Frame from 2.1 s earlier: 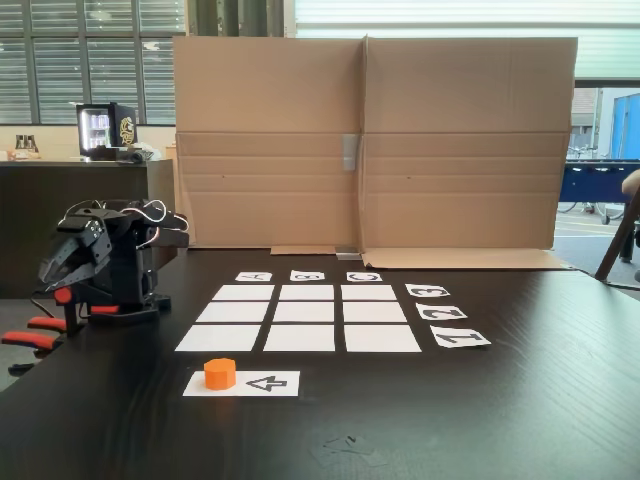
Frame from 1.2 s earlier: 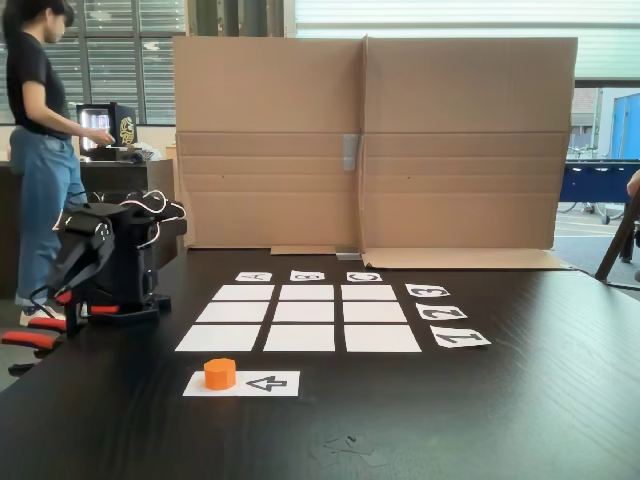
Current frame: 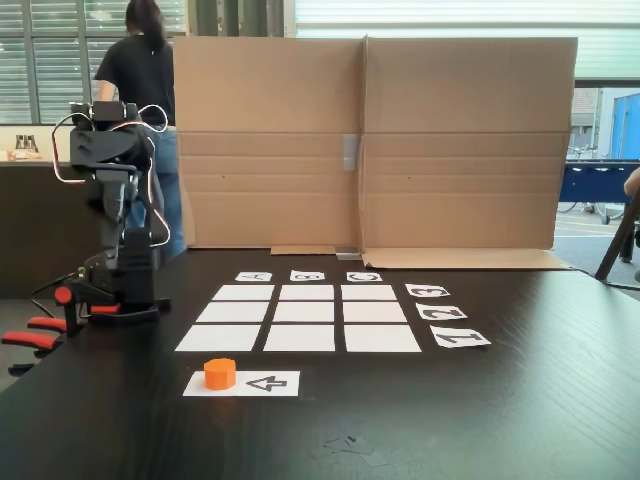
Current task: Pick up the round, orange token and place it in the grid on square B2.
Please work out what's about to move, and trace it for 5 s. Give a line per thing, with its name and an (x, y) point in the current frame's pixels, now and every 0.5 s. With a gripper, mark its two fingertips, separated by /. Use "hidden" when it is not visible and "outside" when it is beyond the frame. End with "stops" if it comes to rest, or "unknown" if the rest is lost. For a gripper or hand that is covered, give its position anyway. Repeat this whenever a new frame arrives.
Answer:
orange token: (220, 374) (220, 374) (220, 374) (220, 374) (220, 374) (220, 374) (220, 374) (220, 374) (217, 375) (222, 324) (259, 245)
black robot gripper: (111, 267)/(111, 262) (140, 292)/(162, 263) (168, 315)/(213, 268) (188, 330)/(257, 288) (187, 345)/(272, 301) (194, 358)/(286, 319) (200, 370)/(294, 332) (204, 375)/(278, 352) (204, 374)/(238, 380) (208, 327)/(243, 327) (246, 255)/(278, 246)

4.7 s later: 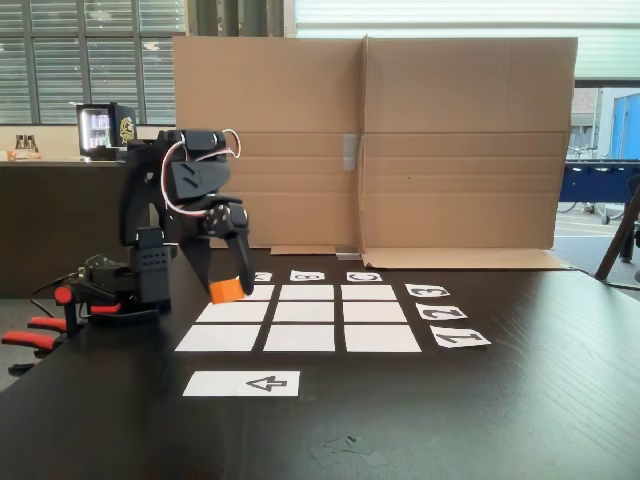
orange token: (227, 290) (280, 215) (303, 212) (304, 256) (303, 283) (304, 297) (303, 304) stops
black robot gripper: (212, 297)/(249, 293) (269, 227)/(298, 214) (294, 223)/(318, 211) (293, 264)/(317, 257) (292, 288)/(317, 284) (292, 301)/(318, 299) (292, 309)/(322, 303) (287, 310)/(337, 290) (278, 309)/(334, 256) (247, 305)/(283, 247) (154, 299)/(160, 277)

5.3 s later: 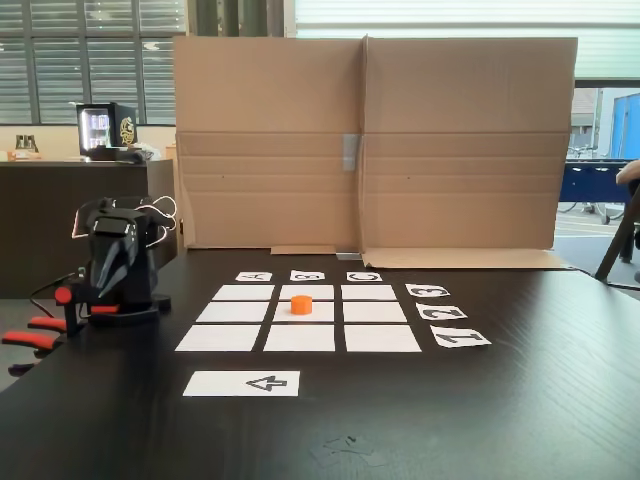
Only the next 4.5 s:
black robot gripper: (99, 297)/(99, 289) (84, 299)/(83, 290) (57, 301)/(51, 287) stops

